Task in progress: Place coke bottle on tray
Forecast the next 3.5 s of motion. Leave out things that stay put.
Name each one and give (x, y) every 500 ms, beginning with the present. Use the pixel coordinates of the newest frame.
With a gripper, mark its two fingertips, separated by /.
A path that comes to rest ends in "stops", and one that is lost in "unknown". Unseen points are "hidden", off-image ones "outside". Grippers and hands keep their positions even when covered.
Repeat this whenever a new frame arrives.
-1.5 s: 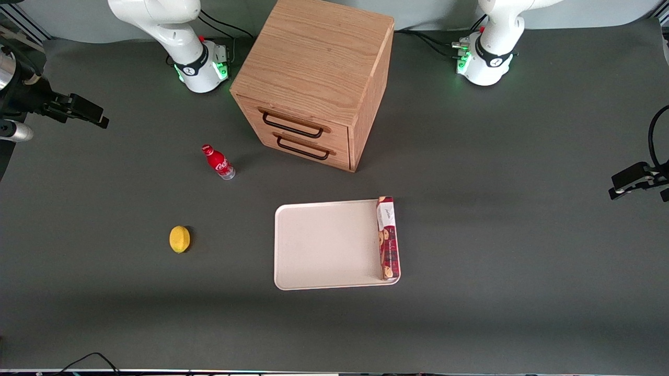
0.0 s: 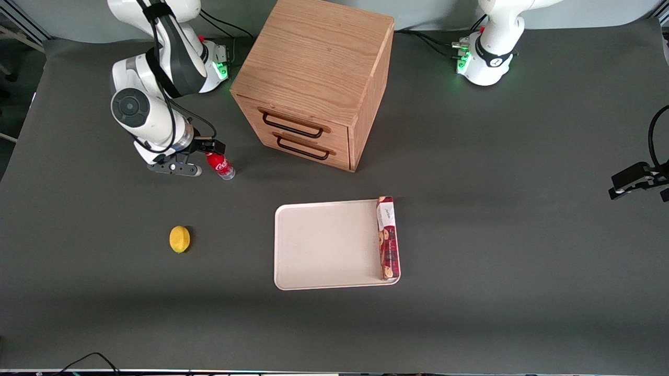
red coke bottle: (218, 163) (218, 163) (215, 163) (206, 164) (241, 195) (280, 234) (287, 238) (287, 238)
left gripper: (224, 146)/(221, 156) (223, 144)/(220, 153) (219, 140)/(216, 150) (205, 131)/(202, 145) (240, 169)/(236, 182) (284, 224)/(280, 233) (264, 212)/(260, 222) (174, 149)/(170, 162)

